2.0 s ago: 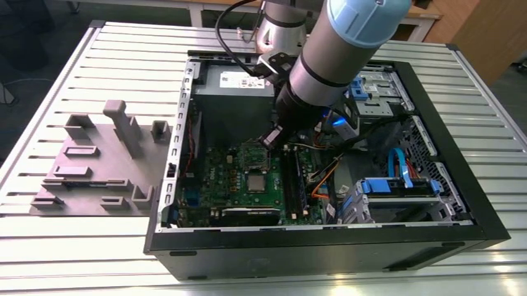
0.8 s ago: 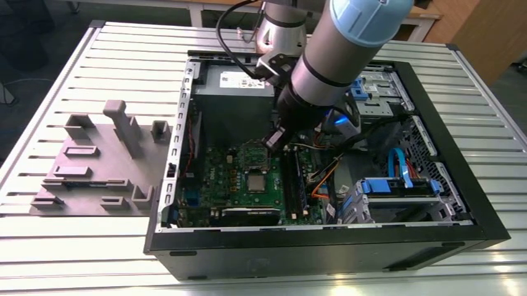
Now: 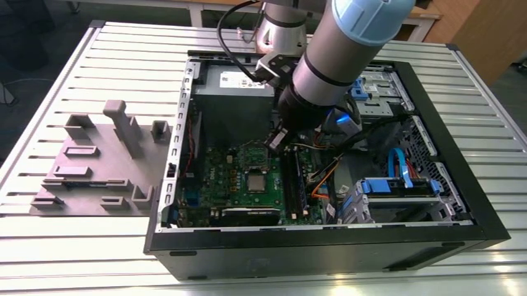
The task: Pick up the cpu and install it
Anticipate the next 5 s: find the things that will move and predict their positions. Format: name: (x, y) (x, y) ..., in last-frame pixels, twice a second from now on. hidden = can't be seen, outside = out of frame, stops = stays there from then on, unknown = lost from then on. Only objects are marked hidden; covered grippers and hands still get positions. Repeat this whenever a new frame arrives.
metal CPU socket retention plate: (255, 159) (255, 159) (255, 160) (255, 161) (255, 163) (256, 174) (256, 183) stops

